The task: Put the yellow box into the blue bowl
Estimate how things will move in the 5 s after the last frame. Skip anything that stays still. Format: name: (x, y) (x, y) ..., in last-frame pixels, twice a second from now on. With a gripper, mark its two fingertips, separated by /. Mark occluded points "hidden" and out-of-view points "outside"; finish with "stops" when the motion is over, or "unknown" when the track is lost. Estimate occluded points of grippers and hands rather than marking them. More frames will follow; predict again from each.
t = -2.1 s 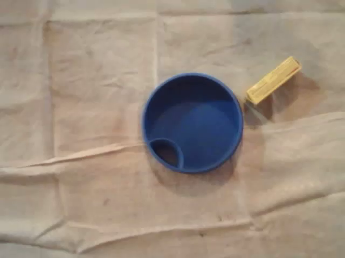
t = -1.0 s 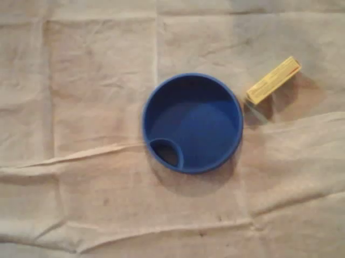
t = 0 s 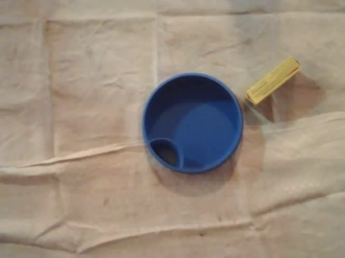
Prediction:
black robot gripper: outside outside (291, 20)/(316, 32) (292, 35)/(327, 61) (289, 38)/(324, 65) (285, 45)/(319, 72) (282, 52)/(314, 80) (281, 56)/(312, 83) (281, 56)/(310, 82) stops

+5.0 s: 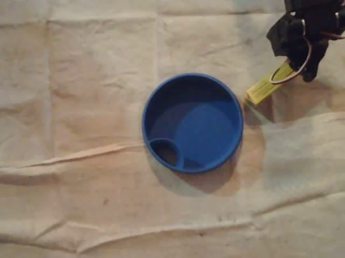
yellow box: (273, 81) (271, 81) (270, 80) (270, 74) (276, 64) (226, 72) (211, 88) (197, 103) (182, 119) stops
black robot gripper: (281, 56)/(308, 82) (279, 61)/(301, 78) (282, 64)/(298, 79) (284, 59)/(296, 72) (286, 44)/(300, 59) (246, 54)/(257, 70) (234, 71)/(243, 90) (222, 88)/(228, 110) (209, 104)/(213, 131) (226, 63)/(231, 82) (243, 22)/(249, 33)

